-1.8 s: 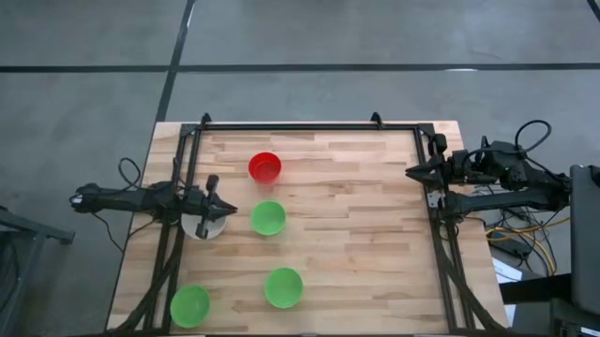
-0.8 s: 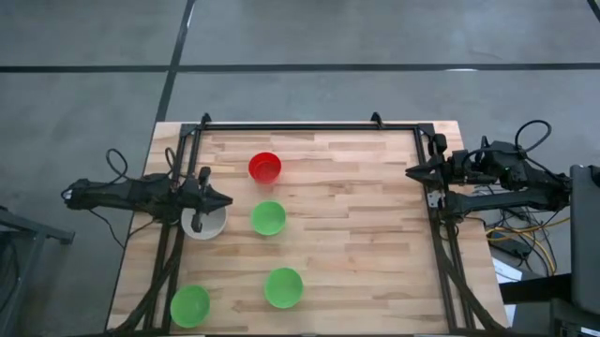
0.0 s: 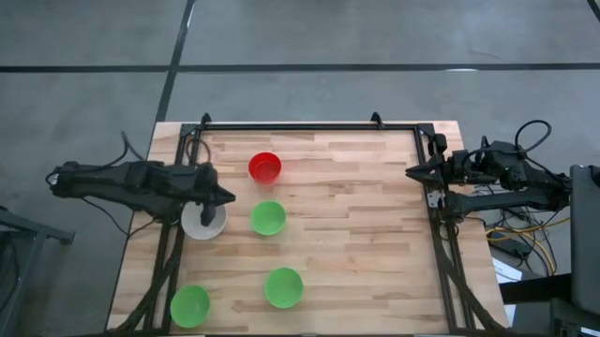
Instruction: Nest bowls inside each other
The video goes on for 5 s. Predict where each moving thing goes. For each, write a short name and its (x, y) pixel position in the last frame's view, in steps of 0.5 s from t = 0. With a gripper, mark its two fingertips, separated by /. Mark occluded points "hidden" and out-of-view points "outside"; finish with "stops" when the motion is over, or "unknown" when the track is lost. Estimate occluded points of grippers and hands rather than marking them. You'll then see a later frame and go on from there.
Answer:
left gripper: (236, 197)/(235, 198) (239, 199)/(238, 200) (240, 198)/(239, 200) (242, 202)/(241, 205) (244, 204)/(242, 207) (246, 205)/(239, 206) (252, 206)/(236, 206) (257, 208)/(240, 206) stops

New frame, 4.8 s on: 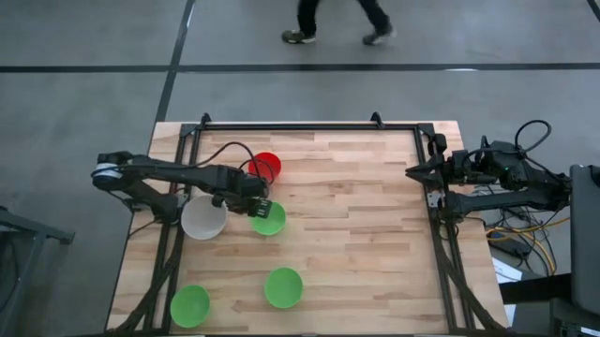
green bowl: (268, 217) (268, 217) (268, 217) (269, 219) (268, 222) (268, 215) (265, 203) (260, 199) (253, 201) (245, 203) (232, 204)
left gripper: (259, 211)/(243, 205) (259, 213)/(244, 207) (259, 215)/(246, 210) (256, 215)/(252, 212) (255, 215)/(252, 213) (254, 208)/(252, 206) (251, 196)/(248, 194) (244, 192)/(241, 190) (237, 195)/(235, 194) (229, 198)/(227, 197) (216, 199)/(213, 198)

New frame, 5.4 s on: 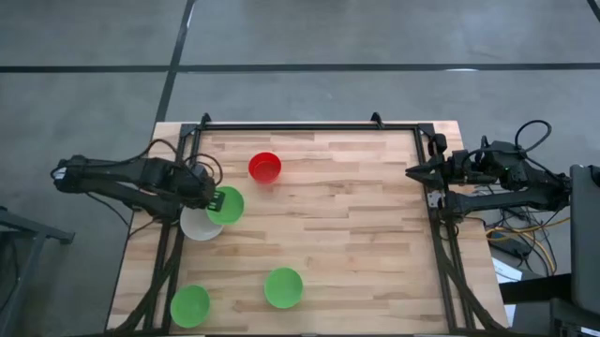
green bowl: (225, 205) (220, 207) (214, 209) (206, 211) (204, 213) (206, 216) (207, 218) (204, 222) stops
left gripper: (209, 199)/(206, 198) (204, 201)/(201, 201) (198, 204)/(195, 203) (189, 206)/(186, 205) (188, 208)/(186, 207) (190, 209)/(187, 208) stops

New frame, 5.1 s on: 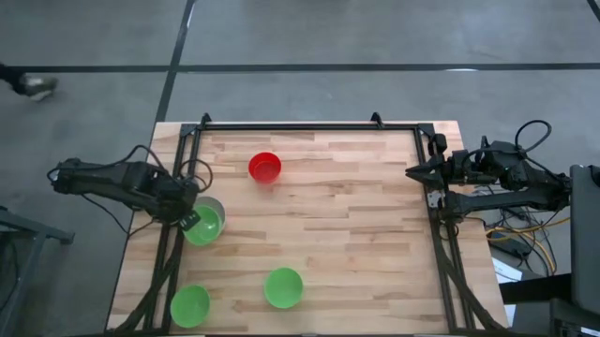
left gripper: (189, 213)/(187, 211) (190, 208)/(187, 206) (191, 207)/(188, 205) (191, 207)/(188, 205) (191, 208)/(188, 205) (192, 209)/(188, 204) (193, 210)/(188, 204) (195, 211)/(187, 202) (198, 210)/(189, 200) (207, 210)/(197, 200) (216, 211)/(204, 202)

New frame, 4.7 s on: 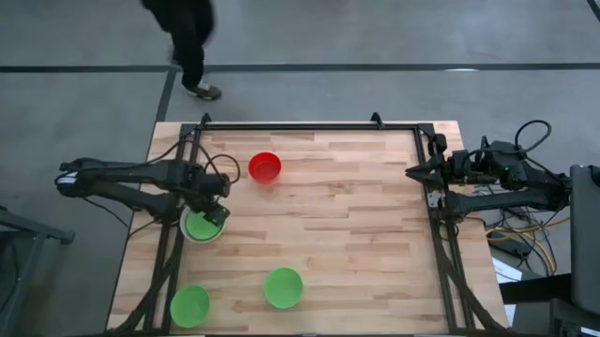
white bowl: (202, 221) (202, 221) (202, 221) (202, 221) (204, 218) (204, 218) (204, 219) (204, 219) (204, 218) (208, 216) (214, 214)
left gripper: (212, 211)/(201, 201) (218, 211)/(206, 202) (223, 212)/(211, 204) (226, 214)/(214, 207) (223, 213)/(216, 208) (223, 213)/(217, 209) (224, 214)/(217, 209) (224, 214)/(217, 209) (223, 214)/(217, 209) (225, 211)/(221, 208) (230, 210)/(226, 207)

